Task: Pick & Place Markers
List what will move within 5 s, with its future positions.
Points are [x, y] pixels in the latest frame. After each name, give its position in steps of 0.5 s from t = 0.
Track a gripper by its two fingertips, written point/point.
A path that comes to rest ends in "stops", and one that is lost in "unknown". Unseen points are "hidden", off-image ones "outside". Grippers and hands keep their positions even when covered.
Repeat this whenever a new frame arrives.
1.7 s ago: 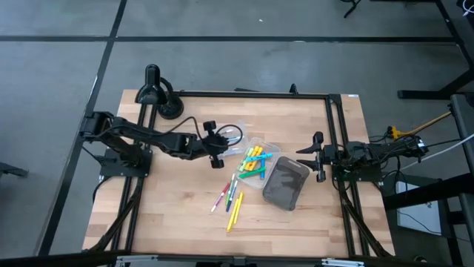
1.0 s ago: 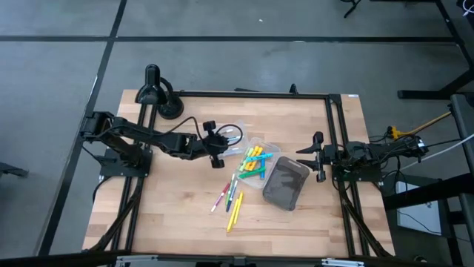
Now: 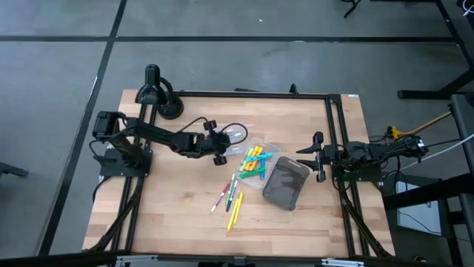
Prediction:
robot's left gripper: [227, 138]/[227, 139] [226, 137]/[227, 139] [226, 138]/[227, 140] [227, 139]/[227, 142] [230, 149]/[230, 150] [228, 182]/[228, 184] [223, 190]/[224, 192] [223, 198]/[223, 200] [224, 195]/[225, 198] [221, 193]/[224, 199] [221, 192]/[223, 196]

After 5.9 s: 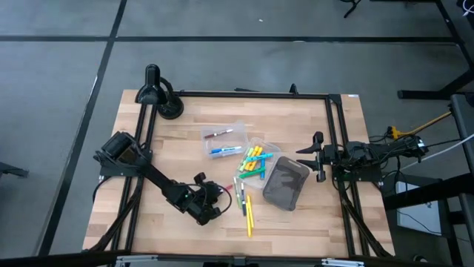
red and white marker: [218, 194] [218, 195] [221, 194] [221, 190] [221, 186] [222, 178] [221, 166] [218, 153] [219, 146] [220, 139] [221, 133]
green and white marker: [237, 192] [232, 194] [224, 194] [218, 194] [210, 194] [203, 192] [197, 191] [192, 189] [187, 187] [182, 184] [178, 182]
purple and white marker: [243, 199] [241, 200] [237, 200] [231, 200] [224, 199] [216, 197] [208, 194] [199, 191] [195, 189] [190, 187] [185, 185]
robot's left gripper: [222, 191]/[222, 192] [221, 192]/[222, 194] [224, 192]/[224, 194] [224, 188]/[225, 190] [224, 184]/[224, 185] [226, 176]/[226, 177] [229, 168]/[229, 169] [223, 152]/[223, 153] [220, 140]/[221, 141] [219, 132]/[220, 133] [223, 130]/[224, 132]

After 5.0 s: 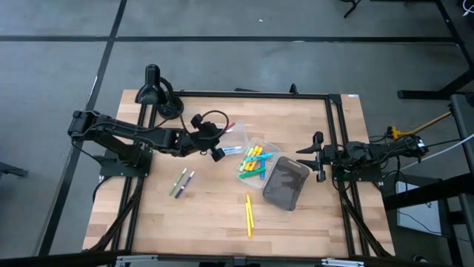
red and white marker: [221, 133] [227, 136] [227, 138] [227, 138] [227, 138] [228, 139] [228, 139] [225, 134] stops
green and white marker: [178, 182] [173, 179] [169, 175] [164, 171] [160, 168] stops
purple and white marker: [185, 185] [181, 183] [179, 181] [177, 179] [175, 177] [173, 175] [170, 173] [167, 170] stops
robot's left gripper: [223, 130]/[224, 132] [230, 133]/[231, 134] [231, 136]/[232, 137] [231, 136]/[232, 137] [231, 137]/[232, 138] [231, 137]/[232, 139] [231, 136]/[232, 139] [231, 138]/[233, 141] [228, 173]/[228, 175] [196, 190]/[197, 192] [173, 174]/[173, 176]

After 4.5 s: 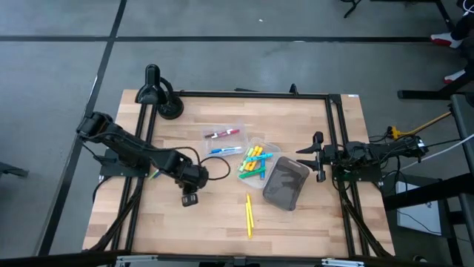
robot's left gripper: [196, 190]/[197, 192] [173, 174]/[173, 176] [168, 173]/[169, 174] [163, 168]/[163, 168] [165, 164]/[166, 167] [167, 164]/[170, 170] [170, 164]/[173, 169] stops

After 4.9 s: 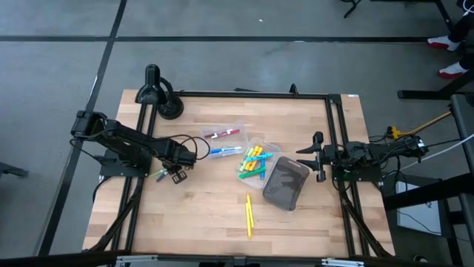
purple and white marker: [168, 171] [168, 169] [169, 167] [178, 162] [191, 157] [201, 156] [209, 155] [216, 154] [221, 154] [224, 152] [223, 146]
robot's left gripper: [172, 166]/[174, 169] [172, 166]/[173, 169] [174, 164]/[175, 165] [182, 159]/[183, 160] [200, 159]/[201, 160] [210, 158]/[210, 159] [214, 156]/[215, 157] [220, 155]/[221, 156] [225, 157]/[225, 158] [229, 154]/[229, 156] [228, 146]/[228, 148]

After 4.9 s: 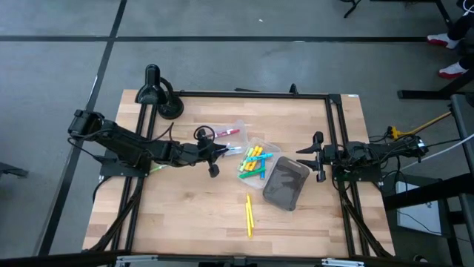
purple and white marker: [223, 147] [222, 143] [222, 138] [224, 136] stops
robot's left gripper: [228, 148]/[228, 149] [227, 143]/[228, 144] [227, 137]/[228, 139] [227, 135]/[227, 136] [232, 132]/[233, 133] [235, 133]/[236, 134] [232, 134]/[233, 137] [224, 140]/[226, 144] [223, 155]/[224, 159] [219, 174]/[221, 178] [215, 177]/[216, 181]

